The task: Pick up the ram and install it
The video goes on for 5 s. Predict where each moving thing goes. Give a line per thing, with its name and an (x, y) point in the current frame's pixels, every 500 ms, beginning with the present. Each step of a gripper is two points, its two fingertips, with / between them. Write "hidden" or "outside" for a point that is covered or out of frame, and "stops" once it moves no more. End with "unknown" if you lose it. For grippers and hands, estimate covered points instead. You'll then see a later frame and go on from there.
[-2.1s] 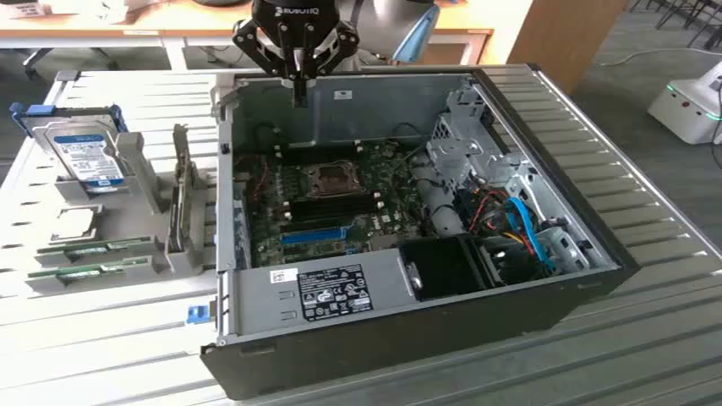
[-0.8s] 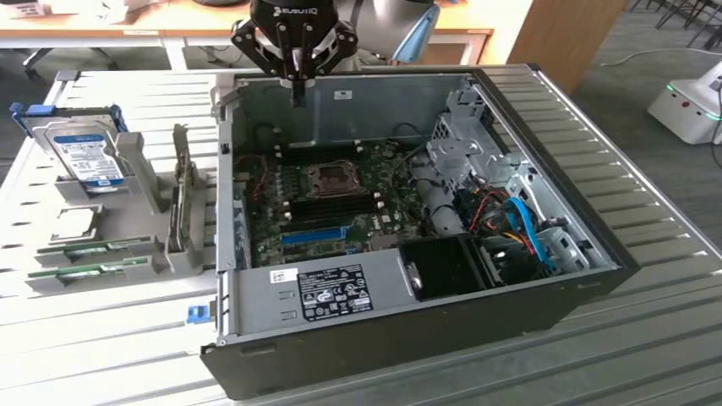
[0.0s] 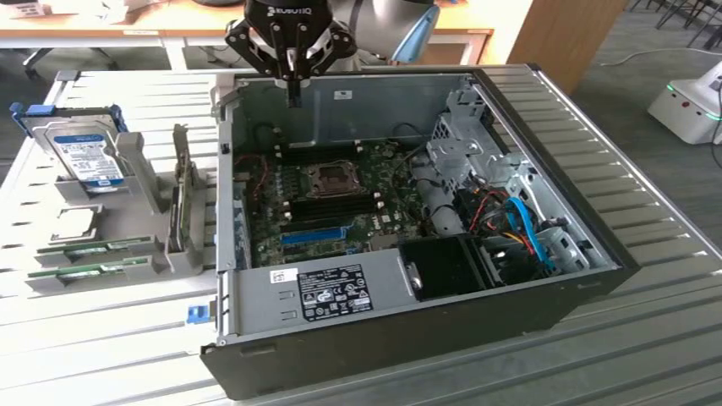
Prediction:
black robot gripper: (291, 107)/(298, 107) (287, 107)/(294, 107) (283, 107)/(289, 107) (280, 107)/(286, 107) (276, 107)/(283, 107) (272, 107)/(279, 107) (269, 107)/(276, 107) (265, 108)/(272, 108) (261, 108)/(268, 108) (257, 108)/(264, 108) (253, 108)/(261, 108)

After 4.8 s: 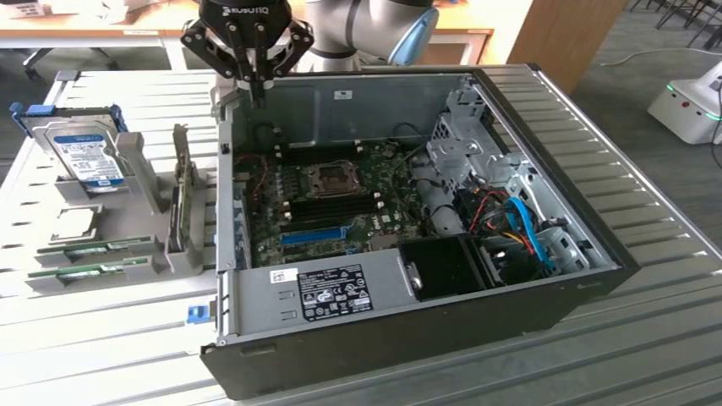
black robot gripper: (255, 108)/(263, 108) (250, 108)/(258, 108) (246, 108)/(254, 108) (241, 108)/(249, 108) (237, 109)/(245, 109) (232, 109)/(240, 109) (228, 109)/(236, 109) (224, 109)/(233, 109) (220, 110)/(228, 110) (214, 111)/(222, 111) (209, 111)/(217, 111)

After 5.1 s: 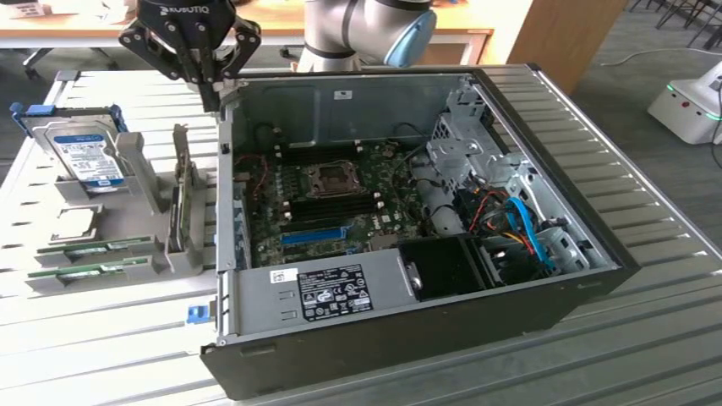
black robot gripper: (208, 111)/(215, 111) (202, 111)/(210, 111) (195, 112)/(203, 112) (189, 112)/(197, 112) (182, 112)/(190, 112) (175, 113)/(183, 113) (168, 113)/(176, 113) (161, 113)/(169, 113) (154, 114)/(162, 114) (147, 114)/(155, 114) (139, 114)/(147, 114)

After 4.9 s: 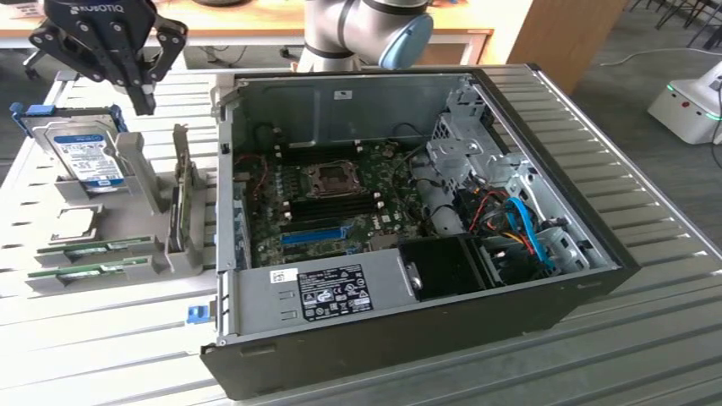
black robot gripper: (141, 114)/(149, 114) (133, 115)/(141, 114) (124, 115)/(132, 115) (116, 116)/(124, 115) (108, 116)/(116, 116) (99, 117)/(107, 116) (89, 117)/(97, 116) (79, 117)/(86, 117) (68, 118)/(76, 117) (60, 118)/(68, 118) (52, 119)/(60, 118)

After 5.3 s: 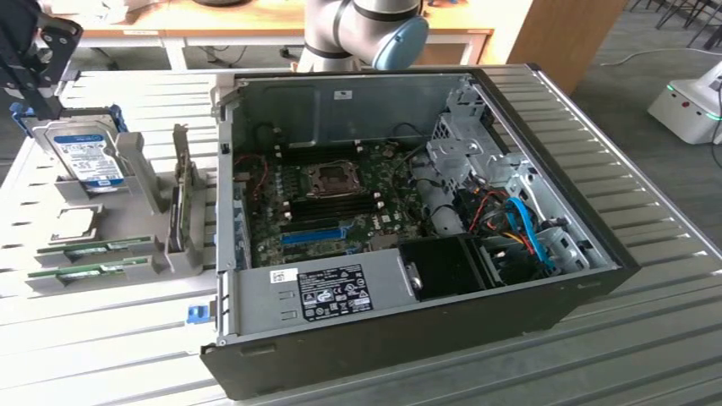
black robot gripper: (47, 120)/(55, 118) (41, 120)/(49, 119) (36, 120)/(43, 119) (30, 120)/(38, 119) (24, 121)/(32, 119) (21, 121)/(29, 120) stops

